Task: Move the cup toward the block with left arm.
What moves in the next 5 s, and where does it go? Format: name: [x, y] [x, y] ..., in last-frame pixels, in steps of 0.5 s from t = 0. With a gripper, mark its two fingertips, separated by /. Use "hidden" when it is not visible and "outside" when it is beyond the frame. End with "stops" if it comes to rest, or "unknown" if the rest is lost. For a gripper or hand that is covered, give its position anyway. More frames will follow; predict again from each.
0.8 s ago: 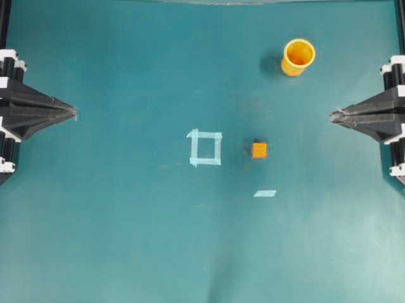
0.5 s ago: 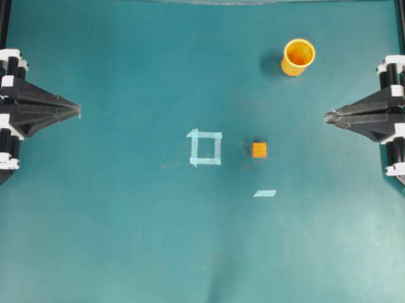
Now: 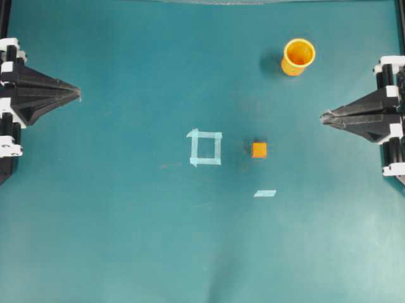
orange plastic cup: [297, 57] [297, 57] [298, 56] [298, 56] [298, 55] [298, 53] [298, 52] [302, 54] [306, 54] [304, 54] [284, 70]
robot's left gripper: [75, 89]/[75, 94] [132, 76]/[135, 106] [229, 57]/[239, 99] [273, 57]/[285, 95] [295, 61]/[308, 95] [288, 51]/[303, 82] [278, 47]/[293, 75] [293, 45]/[308, 74] [307, 42]/[323, 71] [303, 52]/[316, 74] [292, 65]/[303, 92]
robot's right gripper: [329, 126]/[328, 110] [329, 126]/[328, 110] [329, 126]/[327, 110] [329, 126]/[327, 110] [325, 128]/[324, 112] [325, 127]/[324, 112] [325, 127]/[324, 112] [324, 128]/[323, 112] [323, 128]/[322, 113] [321, 129]/[320, 114] [321, 130]/[320, 115]

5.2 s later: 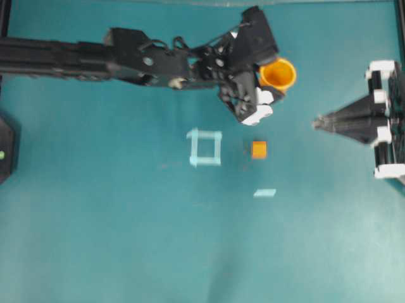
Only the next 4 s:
orange plastic cup: [277, 76] [260, 123] [267, 139] [273, 141] [273, 136] [270, 137] [271, 136] [267, 135] [268, 135]
robot's left gripper: [278, 67]/[289, 95] [263, 110]/[266, 141] [272, 127]/[273, 160] [278, 130]/[279, 162] [277, 125]/[278, 157] [274, 125]/[276, 157] [275, 123]/[277, 155] [271, 123]/[273, 155] [271, 123]/[273, 155]

